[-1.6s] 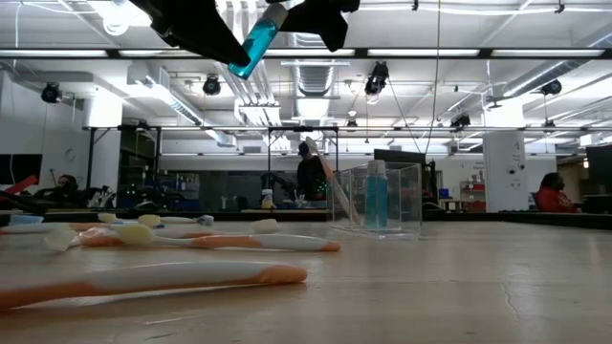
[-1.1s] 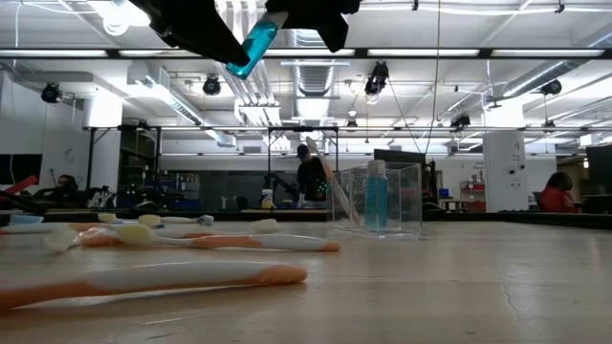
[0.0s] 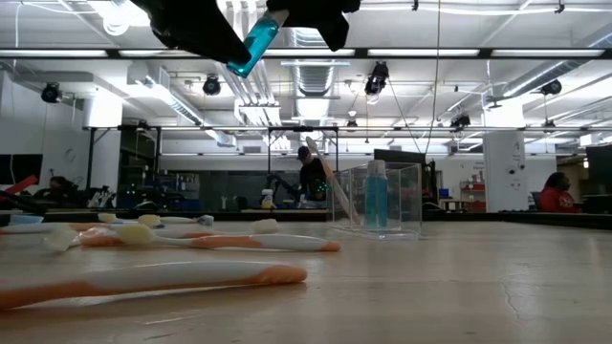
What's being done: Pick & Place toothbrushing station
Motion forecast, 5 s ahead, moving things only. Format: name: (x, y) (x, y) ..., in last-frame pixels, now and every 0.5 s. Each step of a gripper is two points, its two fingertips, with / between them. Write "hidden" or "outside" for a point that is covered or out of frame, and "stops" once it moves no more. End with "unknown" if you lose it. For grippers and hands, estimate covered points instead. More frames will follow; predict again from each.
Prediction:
small bottle of blue mouthwash: (257, 39) (257, 35) (257, 35) (257, 40) (284, 59) (314, 70) (338, 97) (351, 131) (359, 163) (359, 179) (358, 184)
robot's left gripper: (241, 65)/(246, 60) (242, 66)/(244, 62) (243, 71)/(245, 61) (243, 72)/(253, 61) (241, 76)/(246, 64) (227, 82)/(238, 79) (222, 59)/(235, 54) (218, 50)/(232, 45) stops
robot's right gripper: (272, 2)/(274, 13) outside/(273, 11) outside/(274, 11) (272, 1)/(273, 12) (289, 23)/(290, 32) (319, 36)/(320, 44) (335, 73)/(340, 79) (345, 110)/(349, 116) (351, 137)/(356, 141) (349, 156)/(354, 160) (349, 159)/(354, 163)

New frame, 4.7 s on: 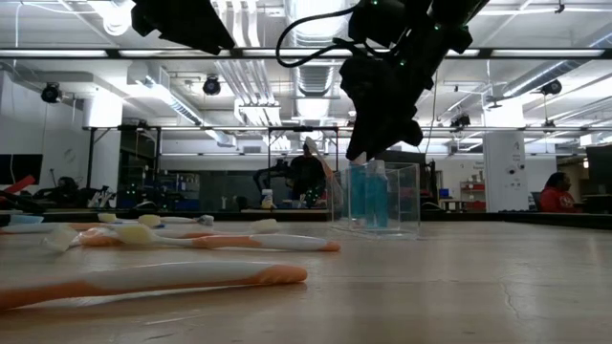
small bottle of blue mouthwash: (359, 183) (358, 184) (358, 184) (350, 174) (361, 162) (367, 175) (361, 180) (363, 184) (364, 188) stops
small bottle of blue mouthwash: (377, 195) (377, 195) (377, 195) (372, 194) (364, 195) stops
clear plastic organizer: (375, 201) (375, 201) (375, 201) (368, 200) stops
robot's right gripper: (350, 159)/(355, 164) (350, 158)/(355, 163) (349, 158)/(355, 164) (347, 154)/(352, 159) (353, 135)/(356, 139) (359, 147)/(362, 151) (354, 161)/(358, 165) (354, 160)/(358, 166) (353, 160)/(358, 165) stops

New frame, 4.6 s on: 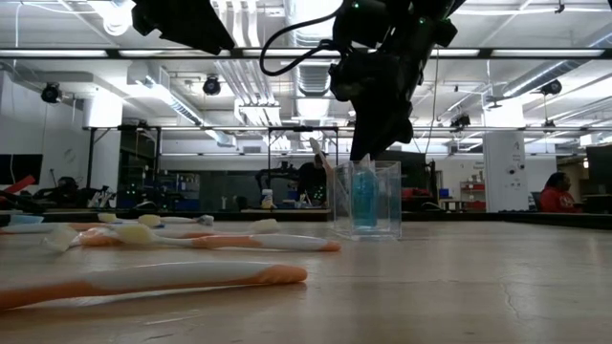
robot's left gripper: (218, 50)/(231, 46) (218, 50)/(231, 46) (218, 50)/(231, 46) (219, 50)/(231, 46) (212, 42)/(223, 38) (207, 36)/(219, 31) (207, 36)/(219, 31) (206, 38)/(217, 34) (201, 46)/(209, 46) (198, 63)/(203, 58) (198, 63)/(204, 57)
robot's right gripper: (353, 158)/(357, 164) (351, 155)/(358, 165) (338, 133)/(346, 147) (321, 90)/(329, 107) (312, 56)/(319, 78) outside/(277, 21) outside outside outside (442, 19)/(442, 40) (448, 98)/(449, 111)

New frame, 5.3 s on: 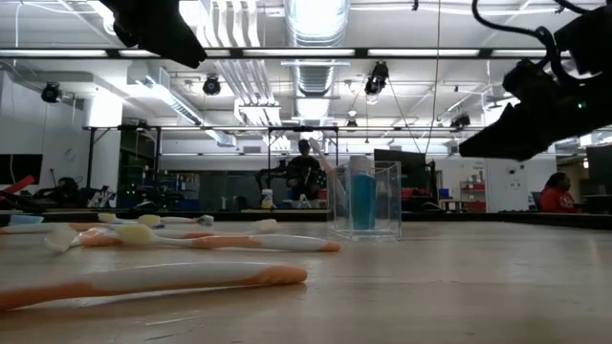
robot's left gripper: (197, 63)/(205, 57) (196, 64)/(205, 59) (196, 65)/(206, 58) (196, 63)/(207, 58) (197, 63)/(211, 53) (193, 71)/(204, 51) (196, 80)/(192, 54) (232, 122)/(237, 102) (257, 176)/(262, 166) (268, 201)/(276, 200) (257, 221)/(264, 221)
robot's right gripper: (458, 146)/(459, 152) (459, 148)/(461, 155) (457, 113)/(462, 128) (469, 100)/(469, 112) stops

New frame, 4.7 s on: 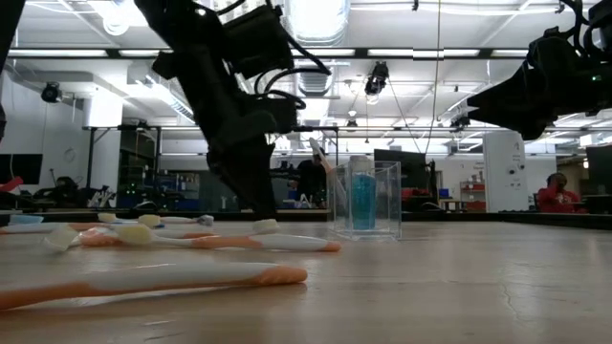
orange and white toothbrush: (180, 234) (177, 233) (174, 229) (211, 171) (277, 82) (314, 74) (333, 98) (340, 126) (339, 147) (338, 163) (338, 176)
wrapped orange and white toothbrush: (94, 237) (81, 236) (44, 237) (19, 234) stops
robot's left gripper: (261, 212)/(268, 211) (253, 229)/(261, 229) (252, 230)/(254, 230) (271, 161)/(271, 161) (315, 28)/(315, 27) (308, 30)/(309, 29) (333, 50)/(333, 49) (339, 82)/(339, 81) (339, 106)/(340, 105) (338, 120)/(339, 119) (336, 121)/(341, 115)

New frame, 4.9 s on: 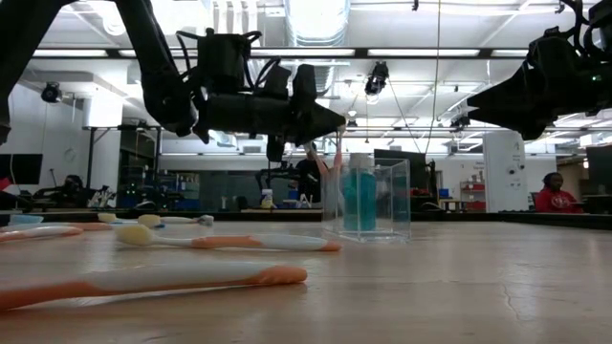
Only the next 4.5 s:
orange and white toothbrush: (337, 176) (341, 178) (346, 180) (351, 182) stops
orange and white toothbrush: (229, 242) (229, 242) (229, 242) (229, 242) (229, 242) (229, 242) (229, 242) (229, 242) (229, 242) (232, 219)
robot's left gripper: (337, 122)/(340, 117) (335, 98)/(339, 91) (311, 60)/(316, 46) (236, 53)/(233, 31) (152, 127)/(130, 109) (149, 136)/(130, 113) (154, 179)/(135, 166) (138, 219)/(116, 212) (137, 238)/(122, 235) (133, 239)/(131, 239)

